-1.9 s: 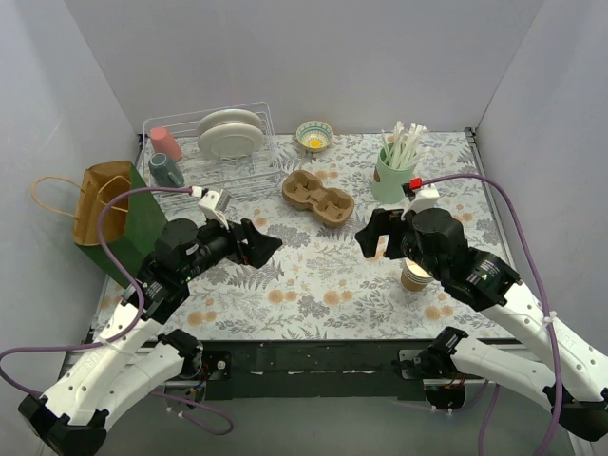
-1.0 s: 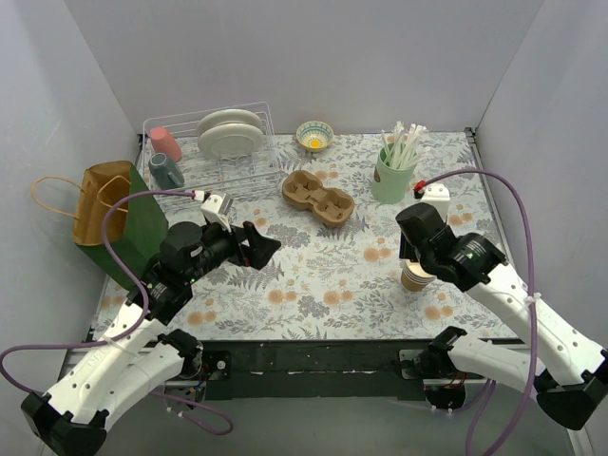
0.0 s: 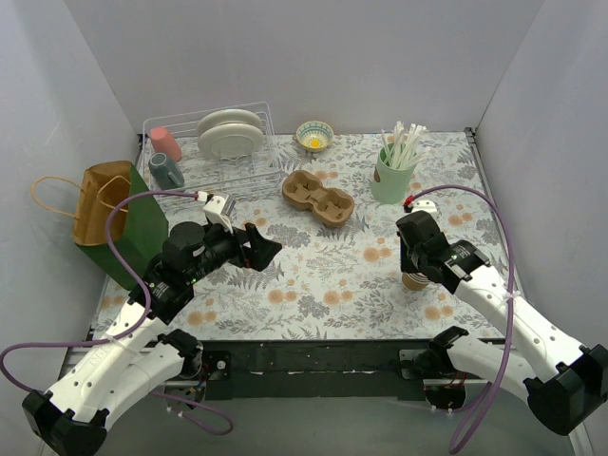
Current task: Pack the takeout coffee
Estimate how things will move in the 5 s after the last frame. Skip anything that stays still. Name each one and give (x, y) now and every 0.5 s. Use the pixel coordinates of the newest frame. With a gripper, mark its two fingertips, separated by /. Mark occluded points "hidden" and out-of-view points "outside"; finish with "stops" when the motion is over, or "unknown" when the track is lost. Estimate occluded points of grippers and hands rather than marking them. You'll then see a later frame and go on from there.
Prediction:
brown paper cup: (426, 263) (424, 249) (423, 234) hidden hidden (321, 276) stops
robot's left gripper: (253, 234)/(281, 244) (253, 235)/(281, 245) (252, 234)/(280, 243) (230, 224)/(261, 231) (202, 221)/(236, 222) (200, 221)/(234, 220) (204, 225)/(240, 220) (208, 230)/(232, 227) (211, 233)/(228, 231) (213, 236)/(227, 234) (213, 237)/(223, 236)
robot's right gripper: (409, 259)/(409, 259) (414, 251)/(414, 251) (422, 221)/(422, 221) (357, 236)/(357, 236) (314, 271)/(314, 271) (308, 283)/(311, 281) (306, 280)/(312, 275) (334, 275)/(340, 271) (340, 276)/(346, 272) stops

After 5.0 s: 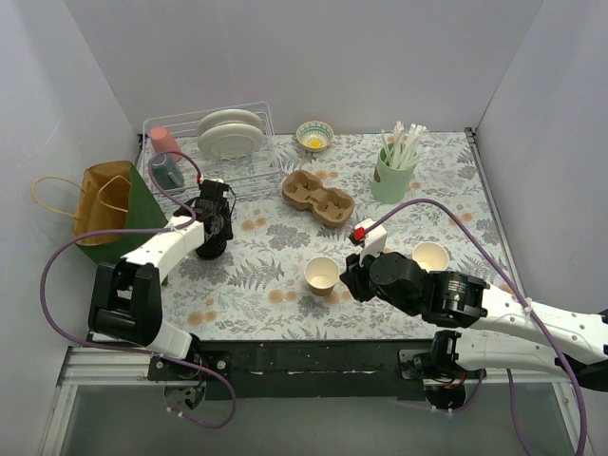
black cup lid: (210, 242) (210, 244) (237, 220) (265, 209) (274, 216) (271, 225) (269, 229) (276, 230) (310, 226) (324, 252) (321, 272)
robot's left gripper: (213, 237)/(223, 236) (216, 235)/(220, 235) (234, 218)/(238, 217) (278, 209)/(278, 209) (270, 223)/(269, 226) (266, 238)/(264, 241) (263, 243)/(261, 247) (267, 238)/(259, 259) (263, 210)/(273, 229) (248, 222)/(272, 232) (243, 221)/(269, 230)
robot's right gripper: (340, 275)/(346, 272) (340, 275)/(346, 272) (341, 271)/(346, 268) (326, 250)/(333, 244) (296, 242)/(300, 236) (284, 236)/(285, 231) (272, 235)/(273, 234) (274, 233)/(274, 233) (336, 224)/(336, 224) (343, 244)/(343, 244) (333, 263)/(333, 263)

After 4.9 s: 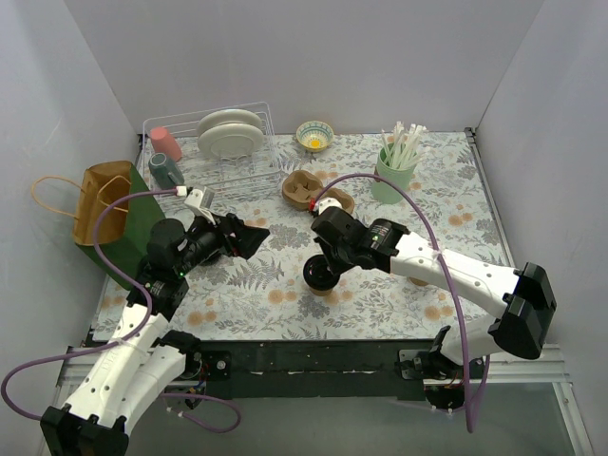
robot's left gripper: (243, 221)/(269, 230) (244, 222)/(270, 231) (245, 222)/(270, 232) (245, 222)/(270, 232) (245, 223)/(270, 232) (246, 223)/(271, 232) (254, 231)/(275, 236) (287, 267)/(300, 266) (293, 277)/(304, 275) (285, 280)/(300, 278) (294, 266)/(309, 265)

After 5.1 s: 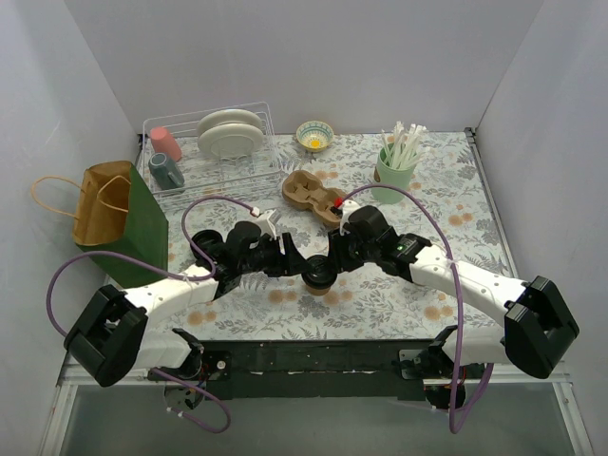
brown paper cup: (319, 276) (320, 276) (322, 276) (325, 279) (374, 235) (402, 225) stops
black cup lid: (318, 272) (319, 272) (323, 272) (328, 271) (375, 229) (404, 219) stops
robot's left gripper: (296, 266)/(310, 265) (298, 269)/(309, 267) (293, 249)/(311, 248) (272, 231)/(297, 234) (253, 236)/(280, 242) (249, 234)/(276, 240) (230, 211)/(262, 212) (138, 160)/(171, 149) (116, 177)/(145, 167) (110, 166)/(141, 153) (118, 162)/(143, 148)
robot's right gripper: (326, 264)/(334, 261) (326, 265)/(333, 263) (330, 266)/(338, 263) (338, 264)/(338, 264) (384, 220)/(384, 220) (420, 215)/(420, 215) (415, 210)/(431, 211) (403, 204)/(422, 203) (398, 206)/(417, 203) (394, 209)/(412, 206) (392, 212)/(410, 208)

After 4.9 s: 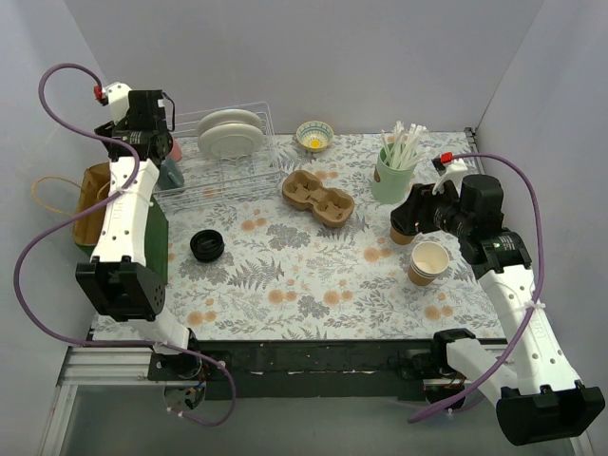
green paper bag: (121, 224) (124, 223) (131, 222) (151, 204) (215, 213) (259, 255) (266, 265) (266, 265) (266, 265) (272, 256) (285, 250)
robot's left gripper: (118, 160)/(143, 146) (114, 182)/(135, 171) (128, 177)/(131, 176) (123, 141)/(125, 140) (236, 150)/(238, 150) (302, 234)/(305, 237) (296, 208)/(328, 233) (240, 172)/(286, 177) (185, 200)/(229, 191) (183, 197)/(222, 186) (197, 199)/(232, 189)
robot's right gripper: (392, 212)/(410, 208) (391, 213)/(408, 209) (391, 213)/(408, 209) (390, 211)/(407, 207) (392, 212)/(409, 208) (395, 218)/(413, 214) (392, 222)/(409, 217) (330, 215)/(344, 204) (295, 222)/(310, 211) (311, 213)/(311, 213) (332, 213)/(332, 213)

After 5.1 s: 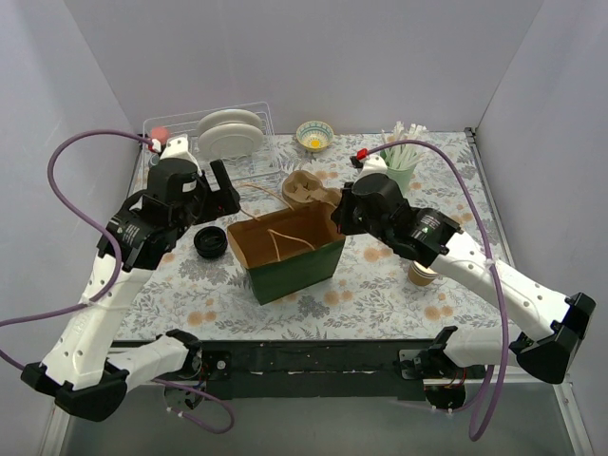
green paper bag: (287, 250) (290, 248) (291, 246) (291, 245) (287, 239) (282, 236) (284, 236) (284, 236) (285, 236) stops
robot's left gripper: (201, 204)/(237, 194) (215, 199)/(249, 190) (219, 230)/(244, 223) (232, 235)/(239, 233) (231, 231)/(233, 231) (233, 231)/(235, 231) (239, 233)/(241, 234) (241, 234)/(243, 234) (242, 234)/(244, 235) (236, 228)/(247, 231) (224, 218)/(246, 220)
robot's right gripper: (333, 215)/(333, 215) (335, 215)/(335, 215) (337, 213)/(337, 213) (336, 215)/(339, 215) (349, 188)/(370, 183) (331, 190)/(350, 180) (312, 198)/(325, 188) (313, 200)/(323, 191) (313, 199)/(321, 192) (315, 198)/(321, 192) (320, 192)/(328, 187)

